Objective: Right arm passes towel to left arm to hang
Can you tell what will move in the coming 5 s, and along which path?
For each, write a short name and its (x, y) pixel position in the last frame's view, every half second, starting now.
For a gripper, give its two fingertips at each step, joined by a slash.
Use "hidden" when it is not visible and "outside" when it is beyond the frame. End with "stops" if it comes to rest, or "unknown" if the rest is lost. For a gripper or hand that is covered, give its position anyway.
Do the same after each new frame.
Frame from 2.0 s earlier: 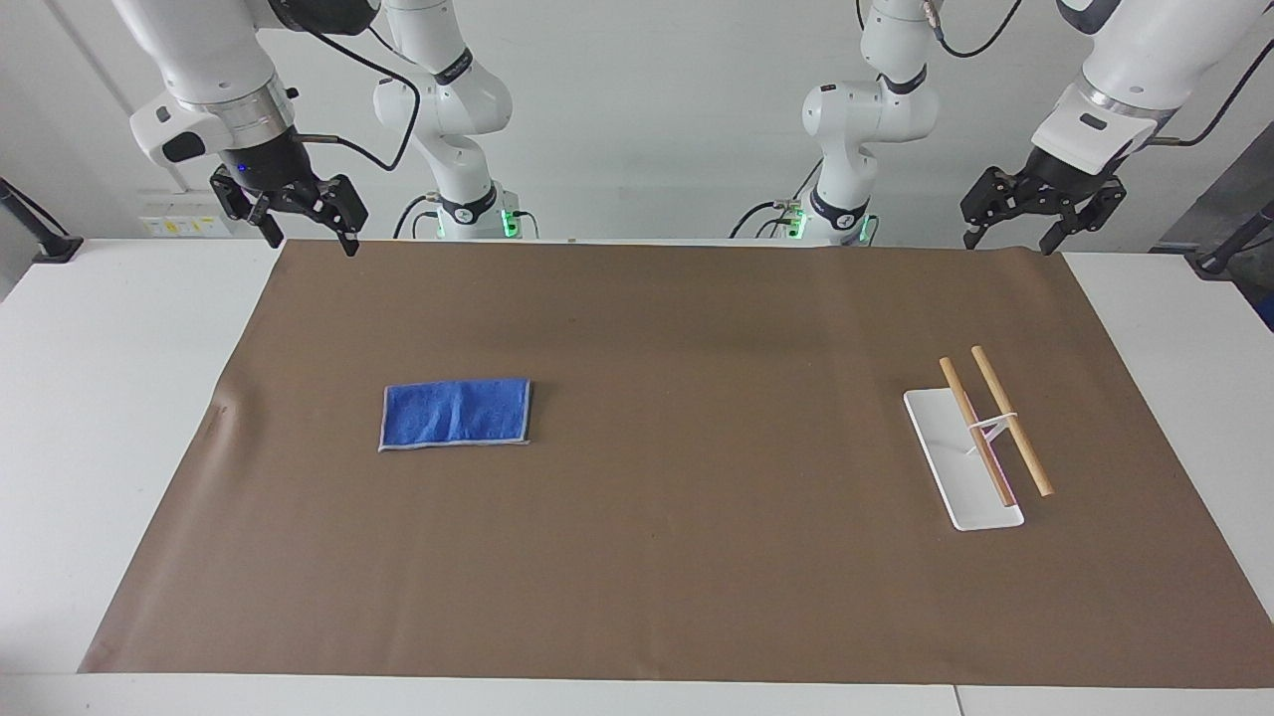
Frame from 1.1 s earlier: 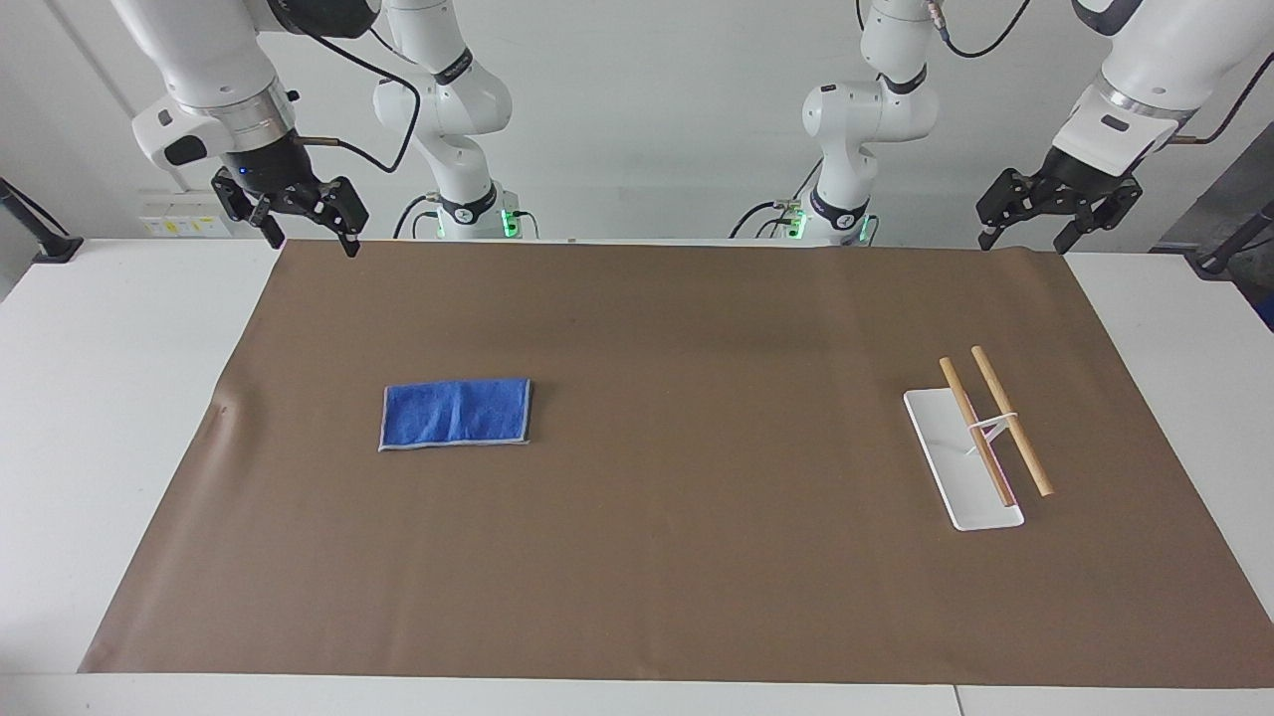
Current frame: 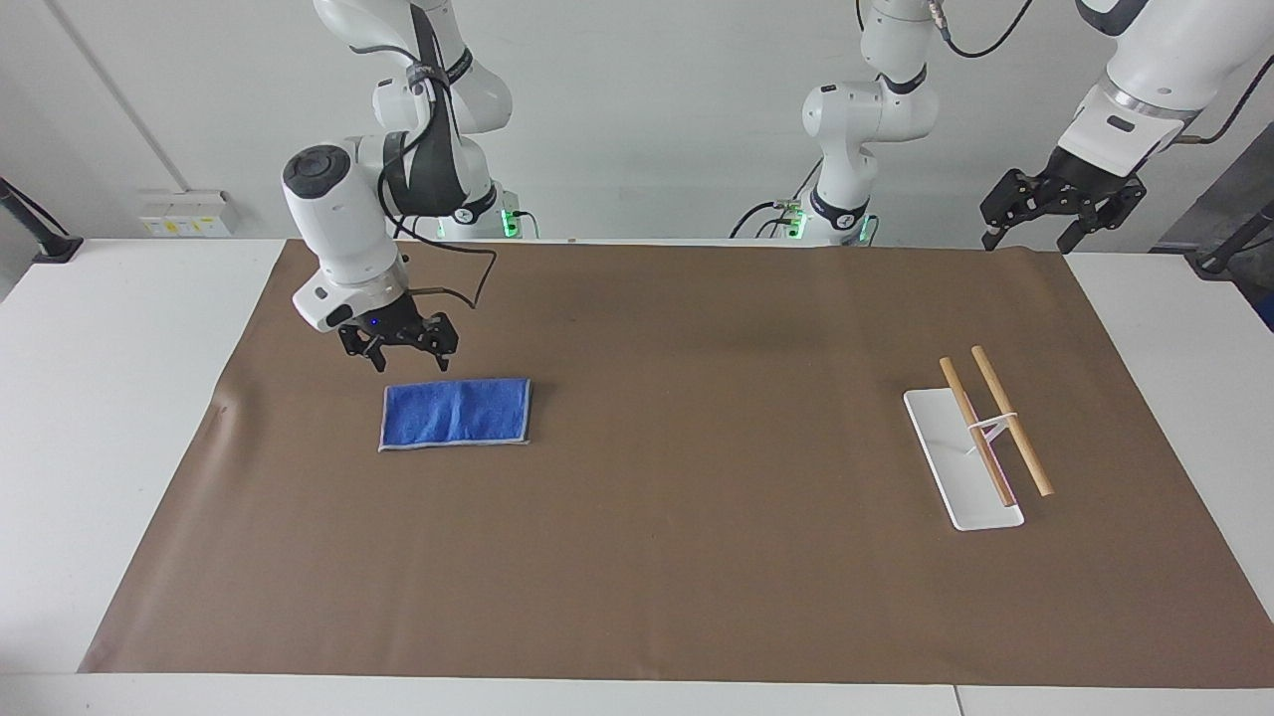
blue towel: (456, 414) (456, 414) (456, 414) (456, 414) (465, 420) (505, 415) (563, 391) (638, 361) (690, 339) (709, 331) (718, 328)
robot's left gripper: (992, 245)/(1063, 247) (992, 245)/(1063, 247) (992, 245)/(1063, 247) (992, 245)/(1063, 247) (992, 245)/(1063, 247) (992, 245)/(1063, 247) (992, 245)/(1063, 247) (986, 246)/(1057, 249) (893, 280)/(945, 274) (812, 284)/(840, 267) (787, 293)/(797, 271)
robot's right gripper: (384, 367)/(442, 366) (409, 408)/(463, 405) (420, 414)/(472, 410) (429, 420)/(473, 417) (455, 423)/(460, 422) (488, 410)/(491, 410) (538, 386)/(541, 385) (609, 357)/(611, 356) (682, 327)/(684, 326) (683, 328)/(684, 326) (698, 324)/(699, 323)

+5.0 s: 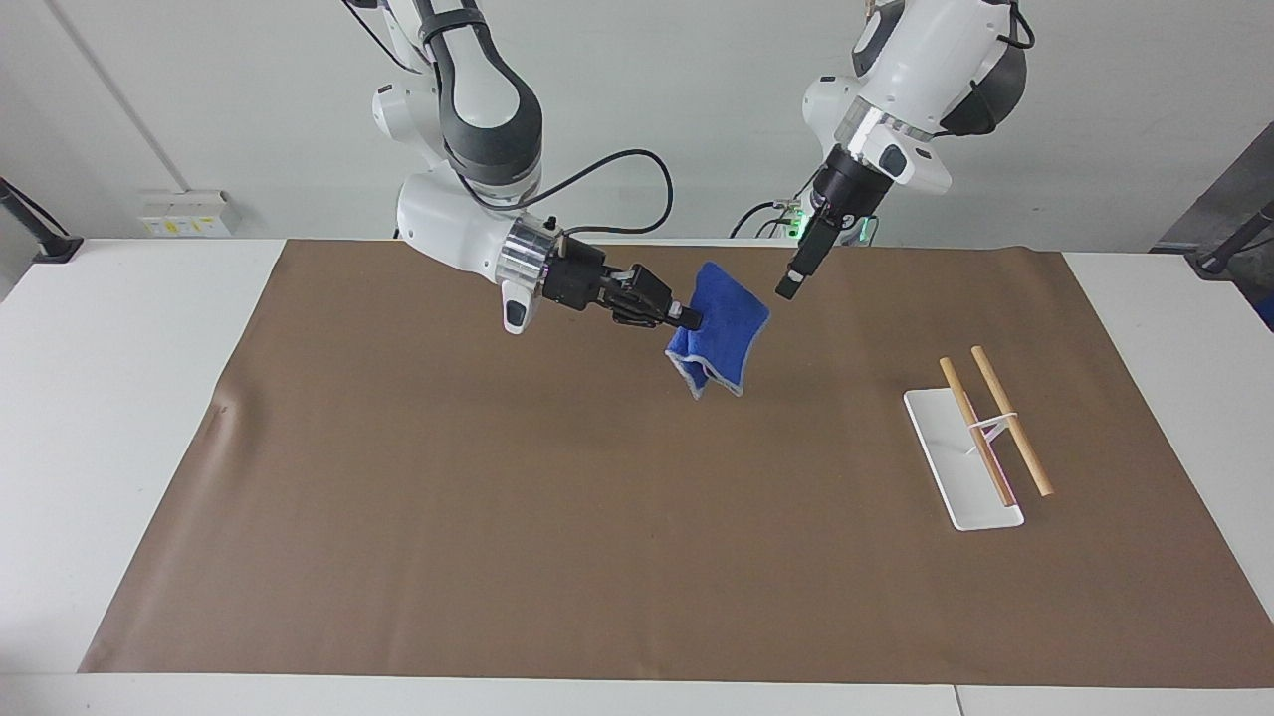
blue towel: (719, 328) (719, 328) (717, 332) (718, 343) (761, 359) (863, 405) (979, 437) (1011, 442) (1008, 440) (1004, 441) (993, 448)
robot's left gripper: (786, 294)/(795, 272) (763, 313)/(756, 286) (752, 338)/(740, 321) (750, 334)/(749, 333) (782, 348)/(781, 347) (900, 394)/(899, 393) (1016, 434)/(1015, 434) (1084, 427)/(1082, 427) (1093, 420)/(1086, 418) (1142, 417)/(1076, 402) (1103, 400)/(1041, 373)
robot's right gripper: (698, 324)/(699, 323) (698, 324)/(699, 323) (699, 327)/(700, 325) (696, 332)/(697, 331) (647, 370)/(670, 354) (501, 417)/(557, 401) (428, 373)/(494, 371) (320, 291)/(389, 299) (248, 230)/(318, 238) (260, 237)/(330, 244) (270, 235)/(341, 241)

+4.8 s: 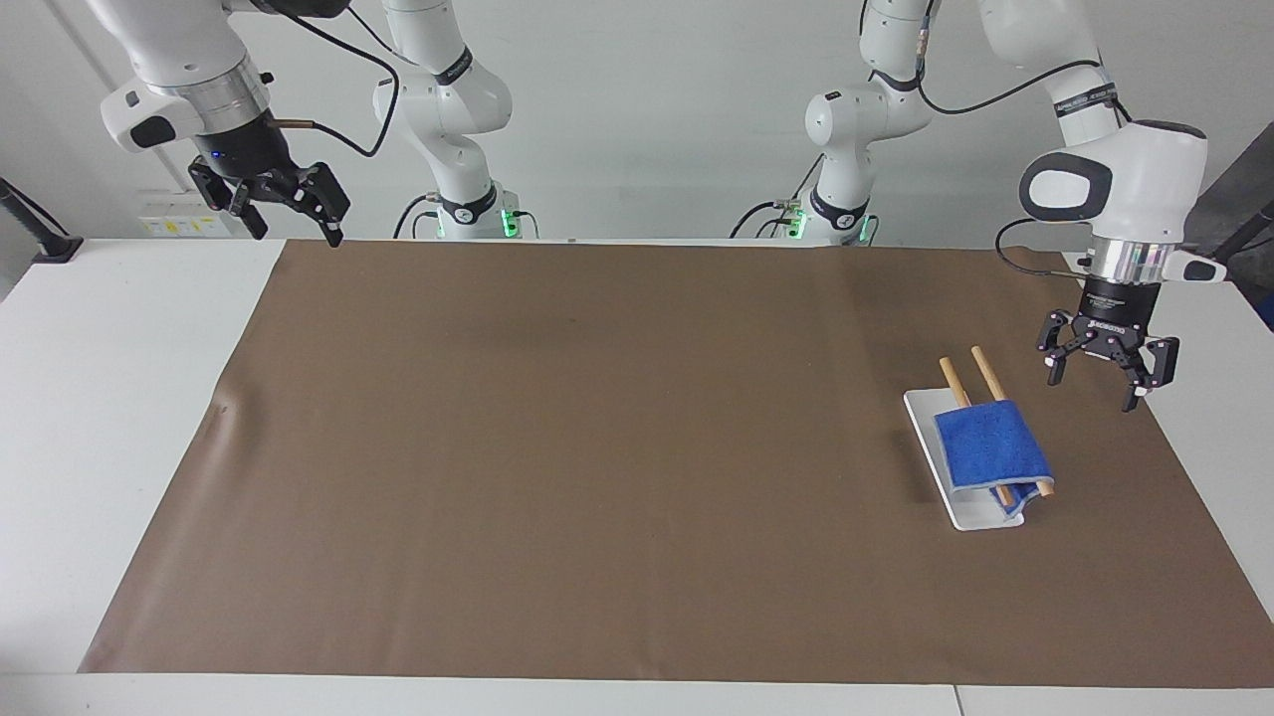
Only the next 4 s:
robot's left gripper: (1132, 409)/(1063, 386) (996, 390)/(967, 359) (888, 367)/(906, 347) (901, 330)/(959, 328) (942, 282)/(1021, 288) (934, 252)/(1010, 263) (949, 251)/(1023, 260) stops

